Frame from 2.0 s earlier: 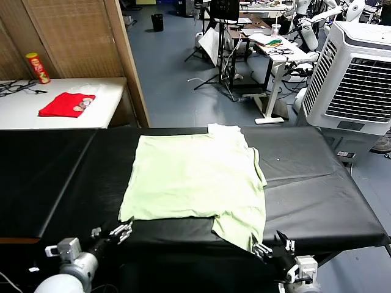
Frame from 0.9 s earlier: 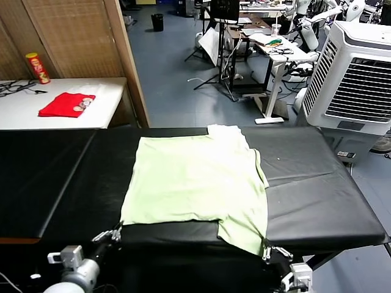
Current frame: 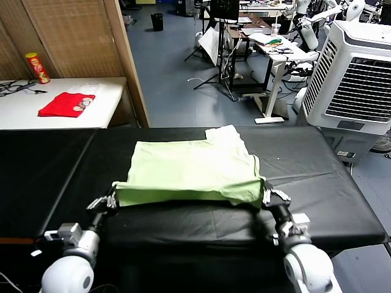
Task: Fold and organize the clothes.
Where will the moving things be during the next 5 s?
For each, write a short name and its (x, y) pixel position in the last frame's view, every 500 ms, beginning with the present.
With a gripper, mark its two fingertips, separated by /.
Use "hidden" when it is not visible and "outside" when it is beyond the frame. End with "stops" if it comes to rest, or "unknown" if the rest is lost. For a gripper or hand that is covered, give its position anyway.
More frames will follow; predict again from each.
light green T-shirt: (196, 170) (195, 170) (194, 170) (194, 172) (194, 180) (192, 192) (191, 197) stops
robot's left gripper: (116, 185)/(118, 185) (118, 186)/(121, 186) (112, 199)/(134, 198) (122, 203)/(127, 203) (116, 213)/(118, 213) (104, 231)/(116, 233) (99, 202)/(125, 204) (111, 164)/(132, 163) (121, 159)/(140, 158) (129, 161)/(138, 160) (133, 157)/(134, 157)
robot's right gripper: (256, 172)/(254, 172) (256, 175)/(246, 177) (265, 193)/(244, 197) (257, 203)/(255, 204) (265, 221)/(263, 221) (273, 225)/(253, 229) (272, 175)/(248, 178) (256, 147)/(236, 149) (247, 150)/(229, 152) (239, 154)/(229, 155) (239, 145)/(238, 146)

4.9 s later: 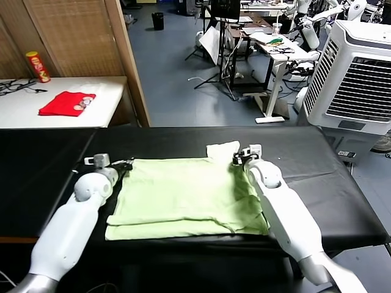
light green T-shirt: (191, 197) (190, 196) (190, 198) (191, 205) (190, 208) (190, 209) (189, 208) (187, 204) stops
robot's left gripper: (134, 159)/(135, 159) (126, 153)/(127, 153) (118, 180)/(120, 180) (118, 202)/(120, 202) (116, 208)/(118, 208) (105, 195)/(128, 197) (116, 191)/(137, 190) (124, 185)/(126, 185) (116, 178)/(124, 178) (105, 195)/(127, 194) (117, 203)/(127, 202)
robot's right gripper: (238, 148)/(237, 148) (247, 150)/(245, 150) (250, 175)/(249, 176) (248, 191)/(247, 191) (251, 194)/(243, 197) (268, 177)/(247, 180) (262, 180)/(243, 181) (253, 180)/(250, 180) (261, 180)/(247, 181) (265, 180)/(243, 182) (265, 179)/(243, 182)

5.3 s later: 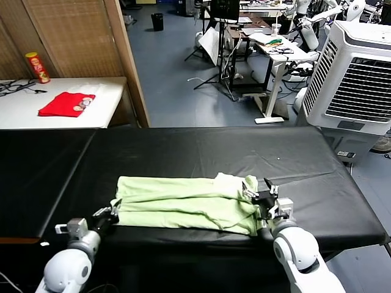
light green T-shirt: (186, 203) (168, 203) (155, 203) (163, 203) (172, 203) (175, 203) (175, 203) (174, 203) (154, 200) (104, 190) (110, 189)
robot's left gripper: (121, 200)/(123, 200) (75, 194)/(78, 194) (121, 191)/(124, 191) (186, 192)/(189, 192) (194, 192)/(206, 191) (150, 189)/(172, 189) (133, 199)/(153, 195) (142, 199)/(146, 196) (128, 193)/(130, 192) (65, 168)/(68, 169) (116, 172)/(118, 172)
robot's right gripper: (264, 179)/(242, 182) (263, 180)/(241, 182) (270, 184)/(247, 186) (272, 187)/(249, 188) (255, 181)/(233, 185) (220, 188)/(200, 197) (227, 180)/(205, 188) (230, 178)/(208, 185) (238, 178)/(215, 185) (243, 176)/(219, 182) (248, 181)/(225, 186)

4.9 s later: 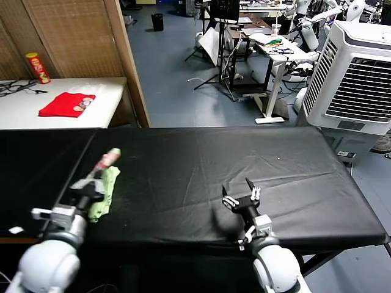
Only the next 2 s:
light green T-shirt: (102, 188) (142, 193) (148, 195) (161, 194) (174, 193)
robot's left gripper: (98, 168)/(101, 169) (169, 180)/(172, 180) (167, 176)/(191, 182) (150, 180)/(174, 184) (139, 185)/(164, 189)
robot's right gripper: (246, 180)/(222, 185) (245, 185)/(222, 191) (212, 198)/(191, 202) (190, 201)/(181, 203) (214, 187)/(210, 188)

